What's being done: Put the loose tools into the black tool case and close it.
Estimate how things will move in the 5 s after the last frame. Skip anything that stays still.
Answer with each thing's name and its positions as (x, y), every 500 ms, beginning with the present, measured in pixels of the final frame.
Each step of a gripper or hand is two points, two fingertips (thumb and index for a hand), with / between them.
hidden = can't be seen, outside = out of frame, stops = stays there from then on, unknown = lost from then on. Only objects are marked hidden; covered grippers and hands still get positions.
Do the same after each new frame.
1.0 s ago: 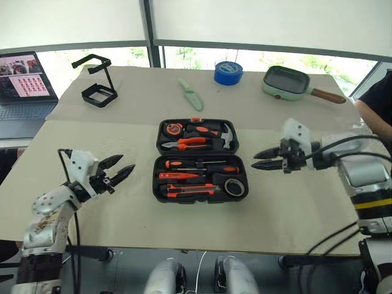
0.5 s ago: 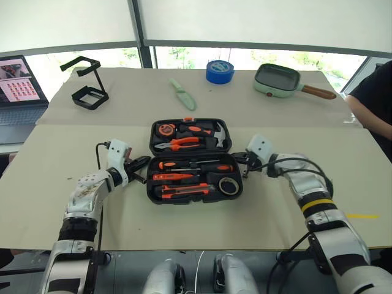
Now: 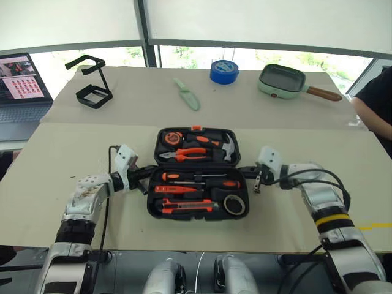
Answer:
black tool case: (198, 174) (204, 182) (203, 182) (204, 182) (204, 176) (202, 159) (200, 185) (205, 184) (203, 175) (204, 167) (205, 167)
left gripper: (157, 166)/(157, 169) (157, 167)/(160, 171) (150, 158)/(159, 163) (172, 154)/(172, 157) (171, 152)/(170, 155) (157, 142)/(159, 146) (142, 166)/(148, 176) (136, 162)/(140, 168) (149, 164)/(150, 168) (157, 171)/(157, 173) (196, 151)/(196, 153)
right gripper: (237, 168)/(238, 172) (254, 170)/(248, 175) (267, 154)/(252, 162) (241, 159)/(240, 162) (243, 156)/(242, 159) (245, 145)/(244, 149) (254, 178)/(250, 187) (262, 202)/(260, 210) (241, 191)/(240, 195) (233, 175)/(233, 177) (246, 190)/(246, 192)

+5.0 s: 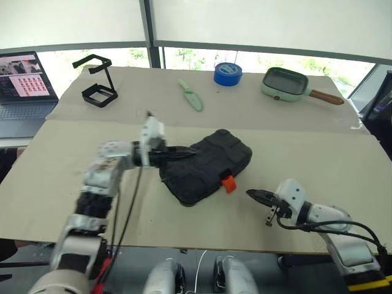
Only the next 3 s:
left gripper: (196, 151)/(196, 153) (213, 159)/(213, 161) (211, 158)/(211, 160) (209, 157)/(209, 159) (207, 157)/(207, 160) (205, 156)/(205, 161) (204, 156)/(204, 162)
right gripper: (246, 190)/(246, 192) (239, 187)/(239, 189) (228, 189)/(228, 190) (221, 189)/(221, 190) (223, 184)/(223, 186) (227, 178)/(226, 181) (232, 171)/(229, 176)
human hand on the right: outside (372, 137)/(377, 145) (372, 137)/(378, 146) (367, 132)/(373, 140) stops

